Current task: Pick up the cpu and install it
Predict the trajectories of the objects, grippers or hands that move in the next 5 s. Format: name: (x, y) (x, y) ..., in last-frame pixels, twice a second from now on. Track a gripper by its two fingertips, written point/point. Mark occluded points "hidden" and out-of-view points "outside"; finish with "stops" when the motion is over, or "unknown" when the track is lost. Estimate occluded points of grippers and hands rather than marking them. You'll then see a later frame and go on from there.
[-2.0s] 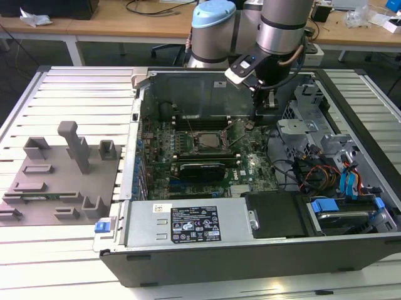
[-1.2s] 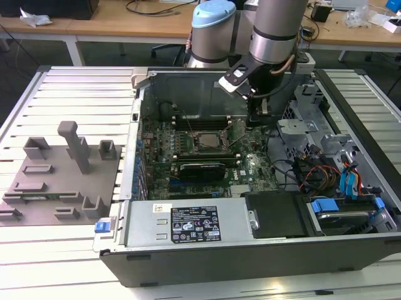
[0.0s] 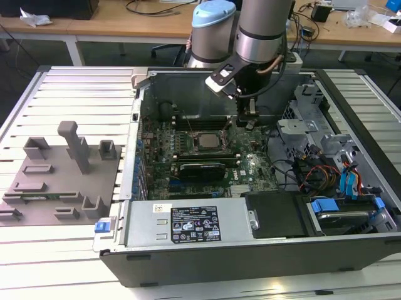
metal CPU socket retention plate: (228, 130) (221, 130) (215, 133) (209, 139) stops
gripper: (239, 126)/(239, 126) (232, 126)/(232, 126) (231, 126)/(231, 126) (231, 126)/(231, 126) (226, 127)/(226, 126) (218, 129)/(218, 129) (212, 131)/(212, 131) (212, 131)/(212, 131) (212, 131)/(212, 131) (212, 131)/(212, 131) (209, 132)/(209, 131)

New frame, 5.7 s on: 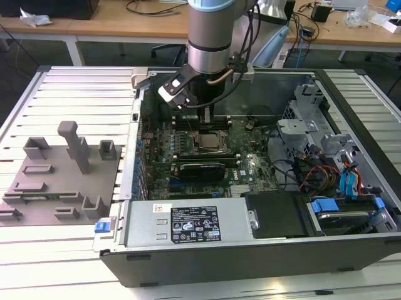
gripper: (203, 134)/(203, 134) (201, 137)/(201, 137) (198, 140)/(198, 140) (197, 141)/(197, 141) (196, 142)/(196, 141) (195, 142)/(195, 142) (195, 142)/(195, 142) (195, 140)/(195, 140) (195, 137)/(195, 137) (196, 133)/(196, 133) (196, 131)/(196, 131)

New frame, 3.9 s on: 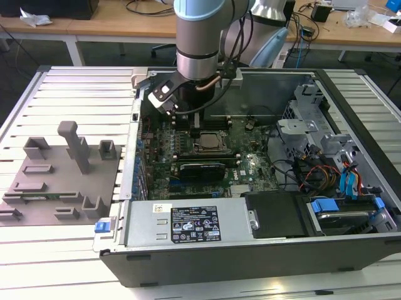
gripper: (195, 137)/(195, 137) (195, 134)/(195, 134) (196, 131)/(196, 131) (197, 131)/(197, 131) (201, 131)/(201, 131) (203, 131)/(203, 130) (206, 131)/(206, 130) stops

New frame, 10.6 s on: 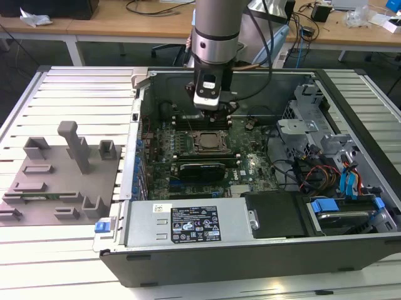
gripper: (209, 127)/(209, 127) (209, 127)/(209, 127) (209, 127)/(209, 127) (209, 127)/(208, 127) (208, 127)/(208, 127) (208, 127)/(208, 127) (208, 128)/(208, 128) (208, 128)/(208, 128) (205, 128)/(205, 128) (200, 128)/(200, 128) (192, 128)/(192, 128)

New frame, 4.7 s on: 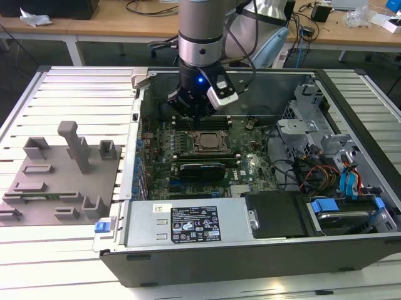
thin metal socket lever: (189, 122) (189, 122) (189, 122) (189, 122) (189, 122) (189, 122) (189, 122) (192, 122) (200, 124) (206, 126) (206, 126)
gripper: (197, 128)/(197, 128) (189, 128)/(188, 128) (181, 128)/(181, 128) (180, 126)/(179, 126) (179, 123)/(179, 123) (179, 119)/(179, 119) (181, 120)/(181, 120) (186, 120)/(186, 120) (190, 121)/(190, 121) (195, 122)/(195, 122) (197, 122)/(197, 122)

